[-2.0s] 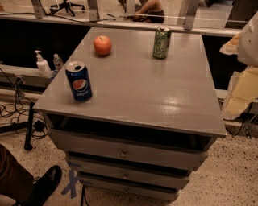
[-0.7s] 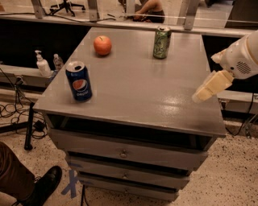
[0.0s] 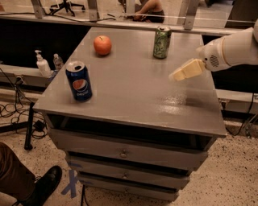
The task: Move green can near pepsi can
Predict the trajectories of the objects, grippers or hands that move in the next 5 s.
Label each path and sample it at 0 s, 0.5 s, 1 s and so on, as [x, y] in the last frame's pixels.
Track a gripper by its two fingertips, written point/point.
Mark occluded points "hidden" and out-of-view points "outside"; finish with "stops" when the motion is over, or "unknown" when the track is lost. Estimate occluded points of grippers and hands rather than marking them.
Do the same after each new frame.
green soda can: [162, 42] [162, 42] [162, 42] [162, 42] [162, 42] [162, 42] [163, 42] [161, 41] [153, 43] [142, 47] [131, 57]
robot gripper with yellow fingers: [171, 77]/[197, 50] [168, 75]/[195, 50] [160, 64]/[189, 46] [150, 53]/[179, 40] [145, 49]/[170, 38] [146, 47]/[165, 38] [153, 44]/[160, 39] [152, 43]/[159, 38] [143, 45]/[151, 38] [131, 50]/[140, 42] [119, 61]/[128, 50]

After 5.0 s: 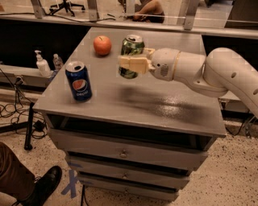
green soda can: [131, 57] [120, 62] [110, 67] [109, 75] [106, 81] [103, 85] [100, 87] stops
robot gripper with yellow fingers: [119, 61]/[128, 50] [108, 67]/[118, 55] [98, 73]/[107, 60] [97, 81]/[107, 67] [95, 89]/[104, 74] [92, 93]/[101, 77] [89, 94]/[98, 78] [89, 94]/[98, 78] [87, 98]/[101, 77] [85, 104]/[106, 76] [87, 108]/[112, 73]

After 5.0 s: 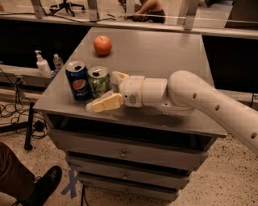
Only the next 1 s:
robot gripper with yellow fingers: [87, 108]/[112, 73] [99, 94]/[124, 60] [118, 72]/[143, 35]

